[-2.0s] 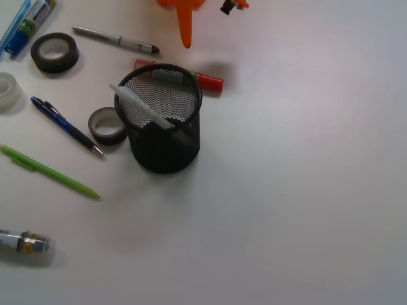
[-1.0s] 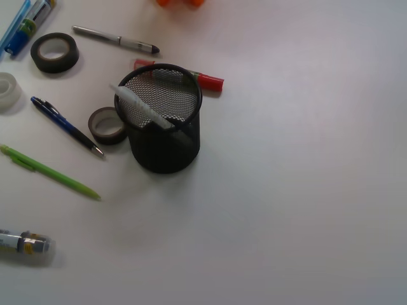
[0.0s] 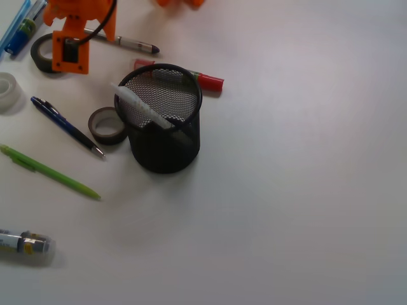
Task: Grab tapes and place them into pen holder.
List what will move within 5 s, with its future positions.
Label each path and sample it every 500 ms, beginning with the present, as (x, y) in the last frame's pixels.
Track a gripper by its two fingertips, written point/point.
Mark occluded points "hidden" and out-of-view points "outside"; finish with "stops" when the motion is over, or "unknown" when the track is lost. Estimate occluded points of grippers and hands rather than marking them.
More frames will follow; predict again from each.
thick black tape roll: (55, 53) (55, 53) (55, 53) (66, 57) (60, 57) (35, 0) (158, 74) (160, 67) hidden hidden hidden
white pen: (151, 114) (151, 114) (151, 114) (151, 114) (151, 114) (151, 114) (153, 113) (153, 111) (155, 107) (157, 117) (158, 121)
orange gripper: (48, 25)/(111, 41) (51, 35)/(111, 47) (55, 44)/(111, 53) (77, 54)/(104, 59) (78, 55)/(85, 58) (65, 0)/(74, 1) (165, 67)/(176, 63) (167, 65)/(177, 62) (156, 71)/(182, 62) (79, 28)/(117, 26) (25, 19)/(71, 19)

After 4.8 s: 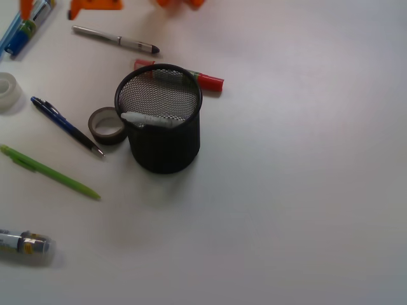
clear tape roll: (4, 90) (4, 90) (4, 90) hidden hidden hidden (171, 48) (155, 66) (149, 110) (153, 114) (156, 117)
orange gripper: (25, 19)/(71, 19) outside (0, 79)/(10, 76) (0, 68)/(9, 66) (0, 56)/(7, 57) (36, 51)/(43, 51) (125, 55)/(135, 51) (141, 73)/(153, 68) (129, 93)/(151, 92) outside outside

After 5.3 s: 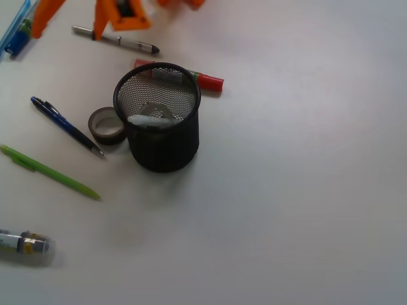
thin dark tape roll: (108, 126) (108, 126) (108, 126) (108, 126) (107, 126) (105, 126) (93, 126) (55, 95) (115, 32) (144, 58) (154, 80)
orange gripper: (36, 37)/(96, 40) (14, 91)/(81, 94) (24, 104)/(90, 108) (48, 109)/(108, 122) (67, 119)/(108, 128) (68, 120)/(95, 126) (74, 125)/(83, 127) (31, 93)/(42, 93) (84, 36)/(100, 32) (118, 66)/(134, 61) outside

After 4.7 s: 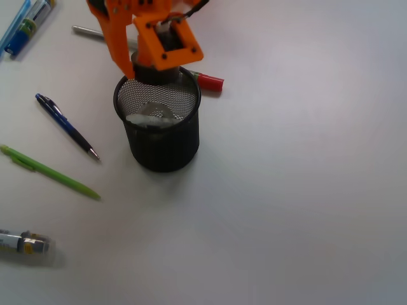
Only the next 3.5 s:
thin dark tape roll: (156, 68) (153, 88) (150, 108) (148, 119) stops
orange gripper: (131, 78)/(147, 73) outside outside outside outside (175, 46)/(177, 47) (177, 47)/(178, 48) (178, 48)/(179, 48)

